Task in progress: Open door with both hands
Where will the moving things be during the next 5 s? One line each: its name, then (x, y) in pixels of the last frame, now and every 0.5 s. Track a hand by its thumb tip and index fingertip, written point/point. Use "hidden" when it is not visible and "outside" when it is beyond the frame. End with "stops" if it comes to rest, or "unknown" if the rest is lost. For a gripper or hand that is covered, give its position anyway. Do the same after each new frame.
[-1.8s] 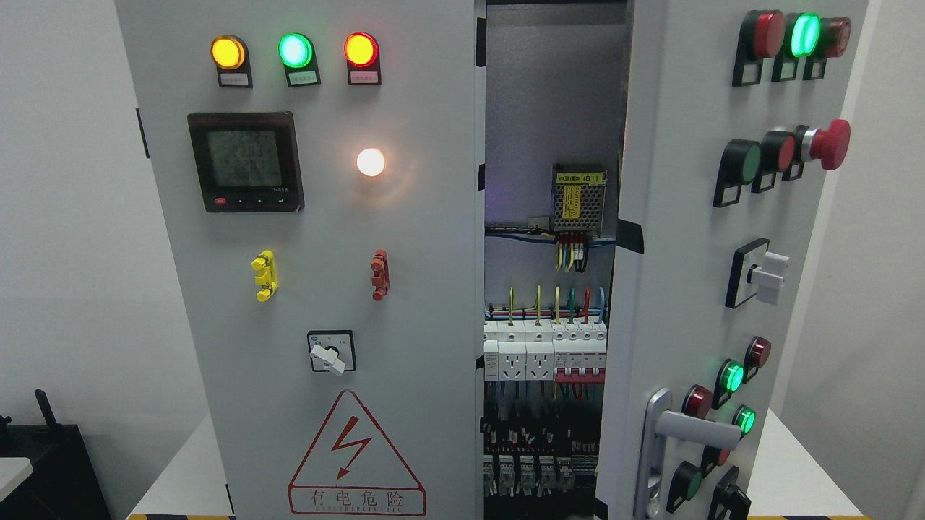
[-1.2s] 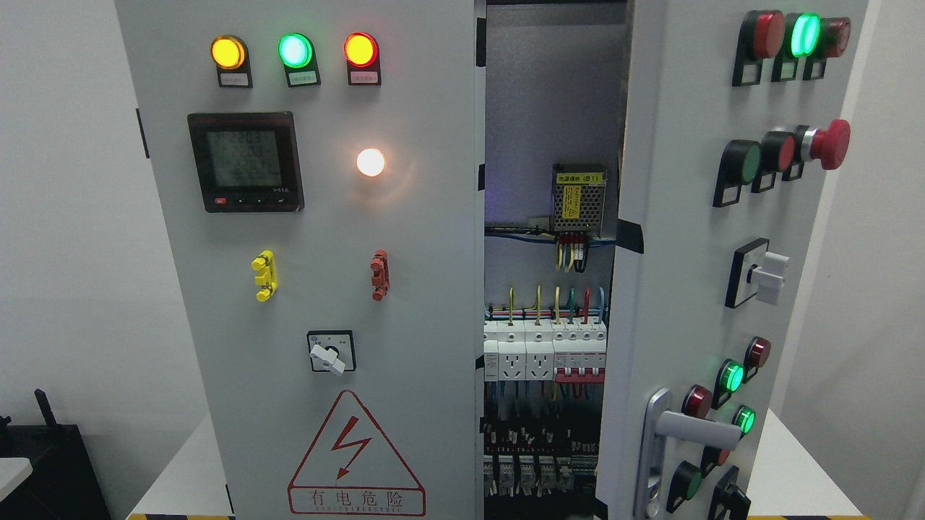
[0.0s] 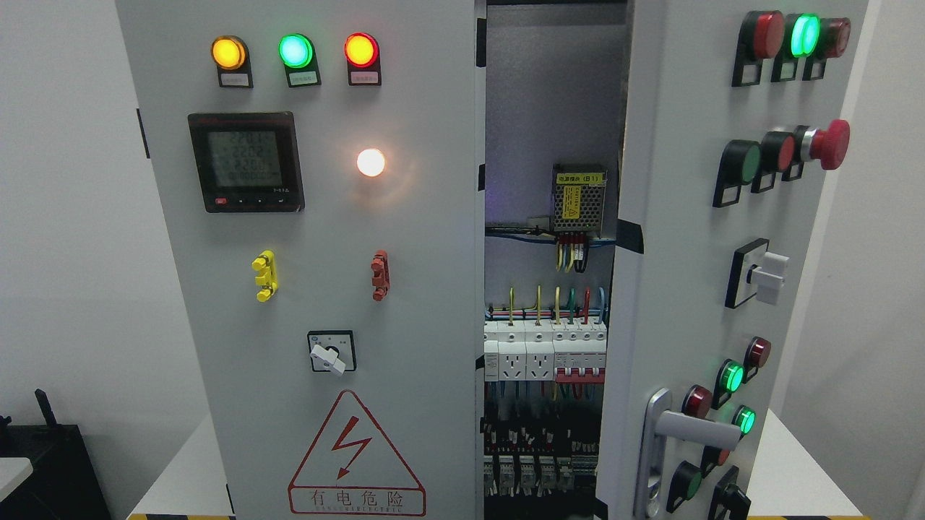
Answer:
left robot hand: outside outside outside outside outside (92, 469)/(204, 465) (116, 416)/(236, 418) (122, 378)/(261, 387) (165, 315)/(306, 341) (226, 257)/(362, 296) (304, 223)/(431, 276)

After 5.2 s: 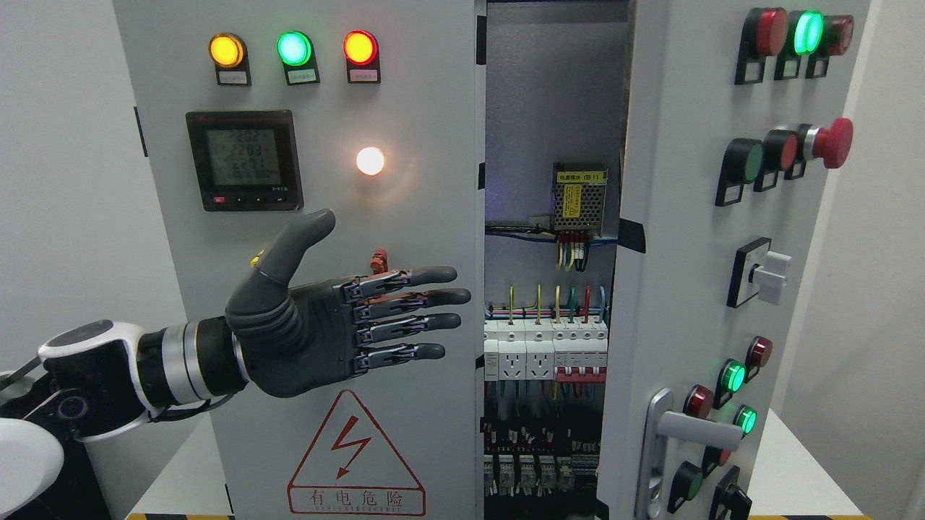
grey cabinet door with buttons and handle: (727, 260) (727, 260) (727, 260) (727, 260) (727, 260) (741, 260) (766, 262) (814, 266) (851, 273) (866, 277) (870, 279)
left robot hand: (330, 215)/(454, 273) (374, 188)/(503, 259) (421, 181)/(550, 259) (472, 185)/(594, 266) (534, 189)/(646, 270) (586, 188)/(689, 269) (639, 189)/(746, 271) (694, 193)/(810, 281) (758, 200)/(888, 294) (840, 208)/(921, 309) (887, 202)/(924, 303)

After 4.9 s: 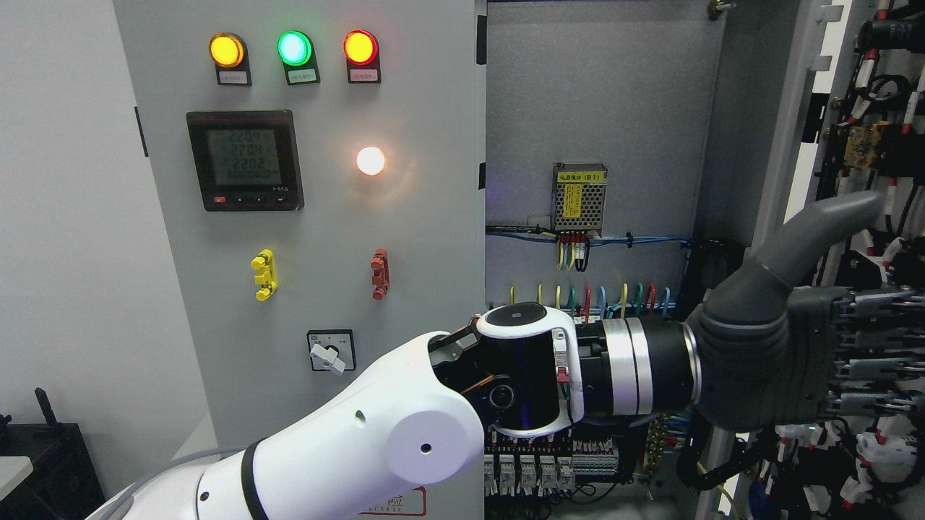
left robot hand: (882, 201)/(924, 302) (913, 207)/(924, 307) (924, 210)/(924, 304) (924, 226)/(924, 314) (924, 240)/(924, 326) (860, 251)/(902, 328) (691, 291)/(794, 352) (542, 368)/(632, 418) (444, 451)/(527, 492) outside outside

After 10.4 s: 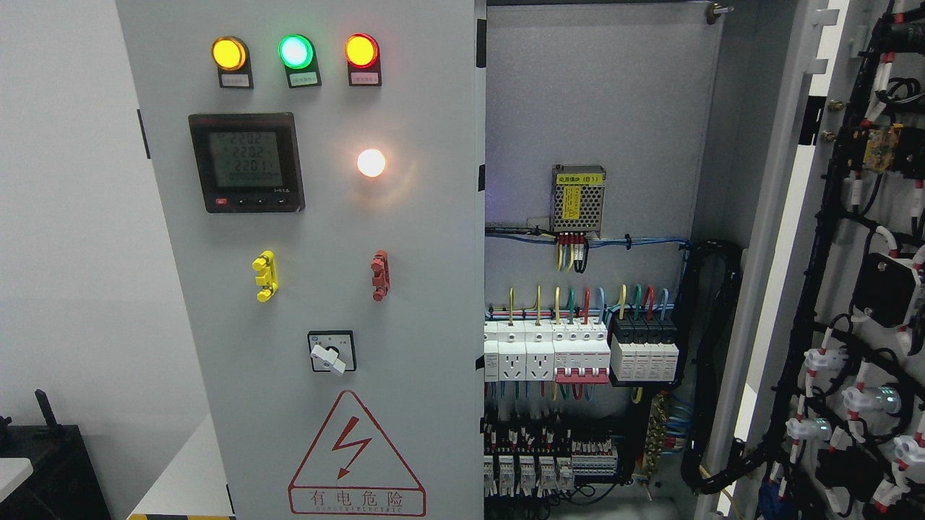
right robot hand: outside outside outside outside outside outside outside outside (587, 519)/(549, 504) (580, 514)/(545, 469) (562, 478)/(525, 437)

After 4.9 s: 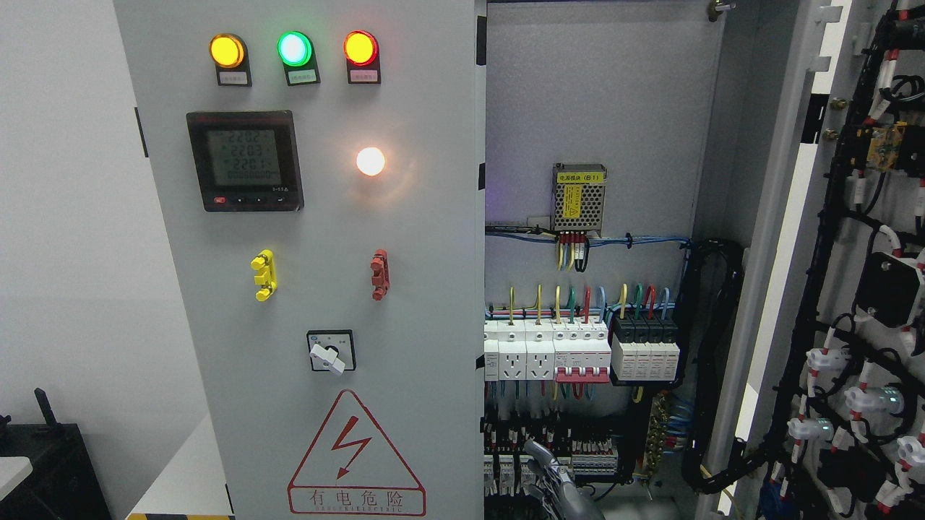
right robot hand: (565, 485)/(528, 442) (546, 445)/(512, 413) (541, 432)/(509, 407) (536, 419)/(506, 400) (534, 412)/(503, 395) (530, 406)/(499, 389) (528, 399)/(493, 384) (525, 392)/(485, 382) stops

